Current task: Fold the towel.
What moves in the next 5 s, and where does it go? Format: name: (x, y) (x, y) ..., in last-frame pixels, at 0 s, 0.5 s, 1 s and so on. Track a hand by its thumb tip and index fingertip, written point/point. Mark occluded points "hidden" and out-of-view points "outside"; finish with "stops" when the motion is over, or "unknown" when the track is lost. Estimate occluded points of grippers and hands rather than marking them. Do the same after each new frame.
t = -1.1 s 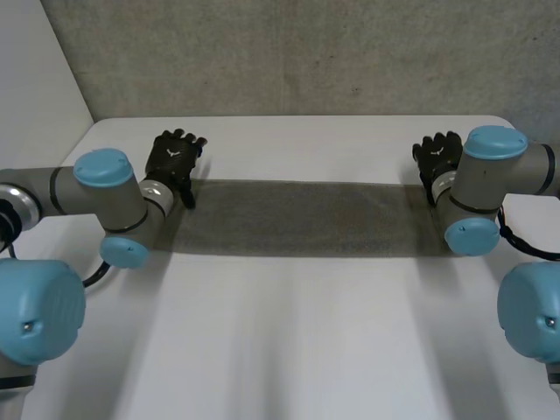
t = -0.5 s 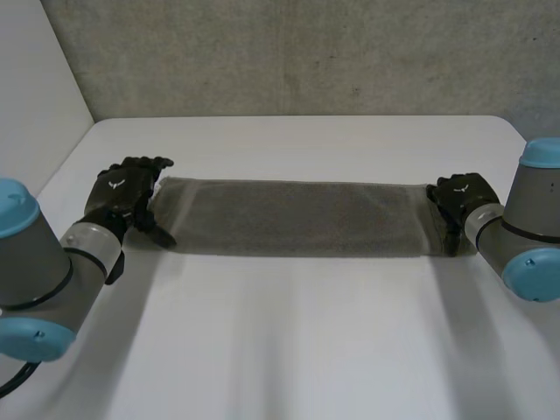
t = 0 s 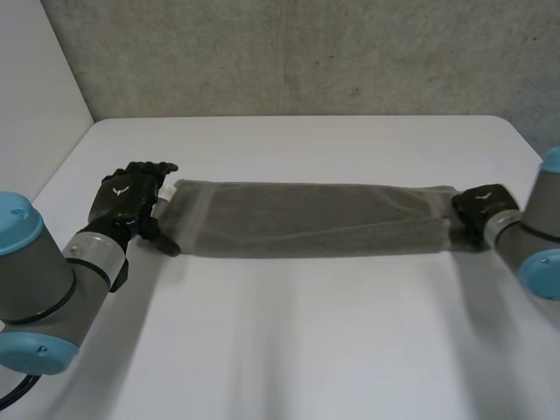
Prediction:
gray towel: (318, 220) (307, 220) (304, 224) (304, 227) (304, 227) (304, 227) (304, 227) (353, 258) (308, 263) stops
left black robot hand: (177, 253)/(176, 167) (180, 223)/(178, 130) (196, 223)/(197, 130) (231, 233)/(237, 147) (281, 228)/(294, 151) (272, 230)/(279, 158) (244, 243)/(242, 171) (252, 275)/(249, 193) (228, 228)/(213, 137) (260, 272)/(262, 184) (256, 259)/(255, 165)
right black robot hand: (472, 243)/(455, 207) (342, 186)/(325, 162) (333, 220)/(310, 179) (383, 280)/(357, 219) (398, 288)/(382, 230) (398, 275)/(381, 225) (396, 266)/(379, 228) (470, 277)/(444, 238) (273, 292)/(241, 260) (348, 281)/(319, 204) (364, 251)/(346, 170)

